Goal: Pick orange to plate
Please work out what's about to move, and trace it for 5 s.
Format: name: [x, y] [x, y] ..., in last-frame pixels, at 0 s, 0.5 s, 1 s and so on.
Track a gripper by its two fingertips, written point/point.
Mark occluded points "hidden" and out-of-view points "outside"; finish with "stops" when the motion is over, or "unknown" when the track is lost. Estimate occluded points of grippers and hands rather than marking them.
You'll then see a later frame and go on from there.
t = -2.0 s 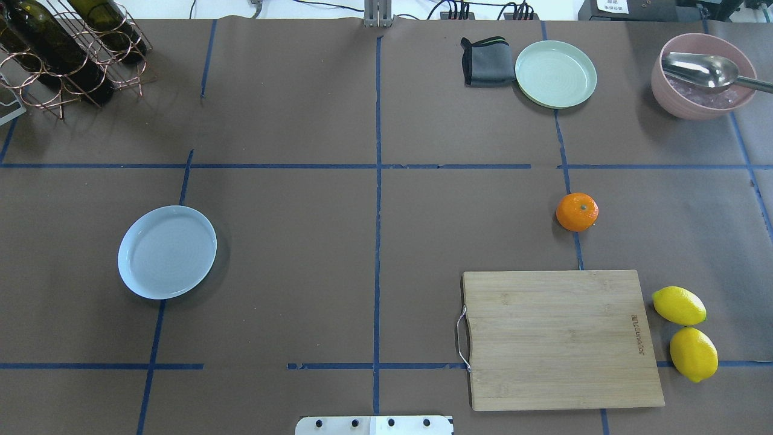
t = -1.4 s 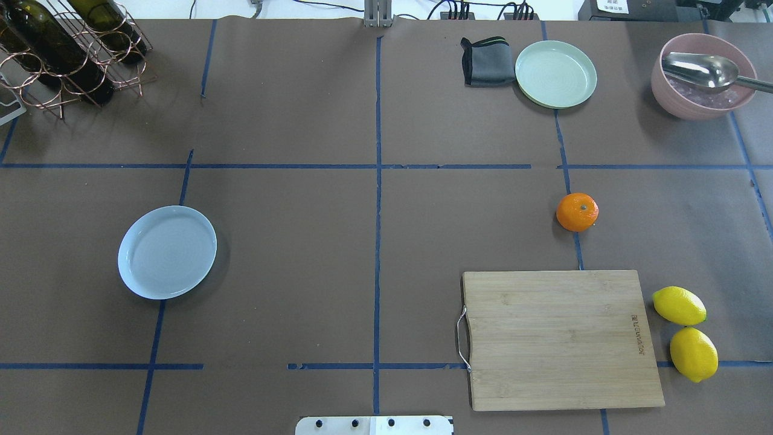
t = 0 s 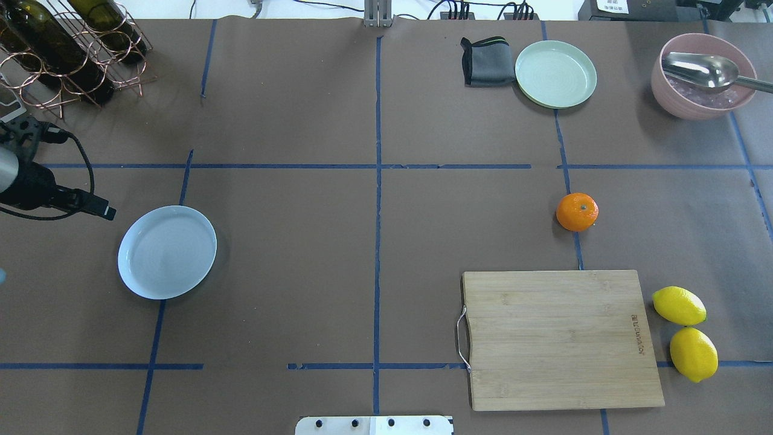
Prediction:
light blue plate: [167, 251] [167, 251] [167, 251] [198, 241] [230, 230] [266, 221] [330, 221] [384, 222] [380, 227] stops
robot's left gripper: [75, 208]/[112, 215] [93, 223]/[131, 231] [105, 235]/[140, 244] [112, 241]/[142, 248] [138, 245]/[140, 245] [230, 214]/[232, 214] [324, 217]/[326, 216] [340, 230]/[341, 230] [337, 234]/[338, 233] [329, 233]/[350, 228] [323, 220]/[351, 212]
robot's right gripper: outside outside outside outside outside outside outside outside outside [750, 183]/outside [669, 194]/[711, 187]

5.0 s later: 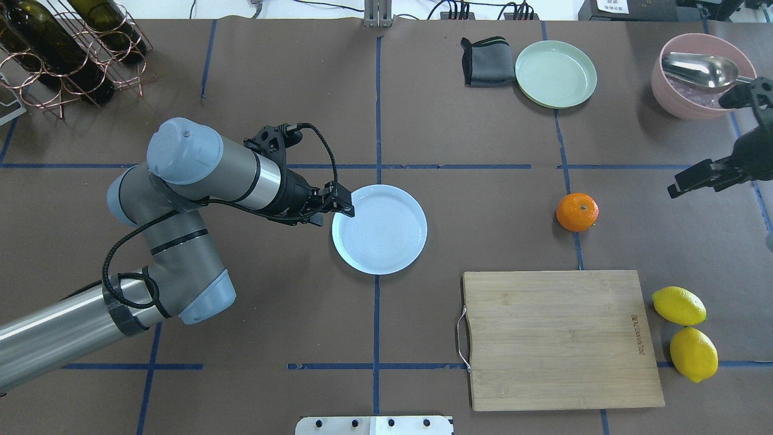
orange: [577, 211] [577, 211] [577, 211] [577, 211] [577, 211] [575, 211] [527, 210] [447, 209] [383, 211] [382, 219] [385, 225]
robot's left gripper: [323, 220]/[351, 212] [307, 209]/[335, 201] [303, 207]/[332, 198] [301, 207]/[331, 198] [297, 210]/[327, 200] [297, 209]/[328, 200] [292, 205]/[323, 195] [226, 183]/[256, 170] [196, 172]/[225, 158] stops
robot's right gripper: [669, 194]/[711, 187] [590, 199]/[632, 195] [557, 199]/[600, 196] [557, 205]/[600, 202] [555, 215]/[597, 211] [554, 215]/[595, 212] [531, 200]/[565, 198] [430, 202]/[465, 206] [366, 208]/[402, 214] [364, 218]/[399, 223] [367, 223]/[401, 228]

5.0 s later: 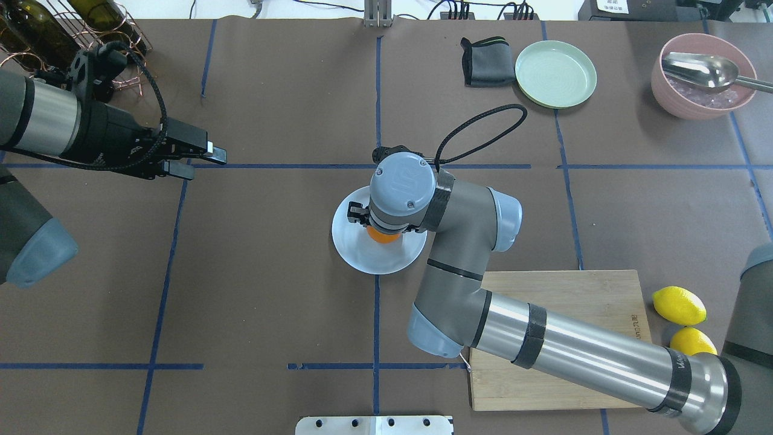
robot's left gripper: [195, 173]/[226, 159] [195, 173]/[226, 159] [194, 173]/[225, 159] [168, 170]/[198, 160] [60, 148]/[92, 154] outside outside outside outside outside outside
robot's right gripper: [367, 223]/[401, 228] [360, 222]/[403, 228] [366, 206]/[412, 214] [474, 158]/[525, 170] [656, 132]/[706, 132] outside outside outside outside outside outside

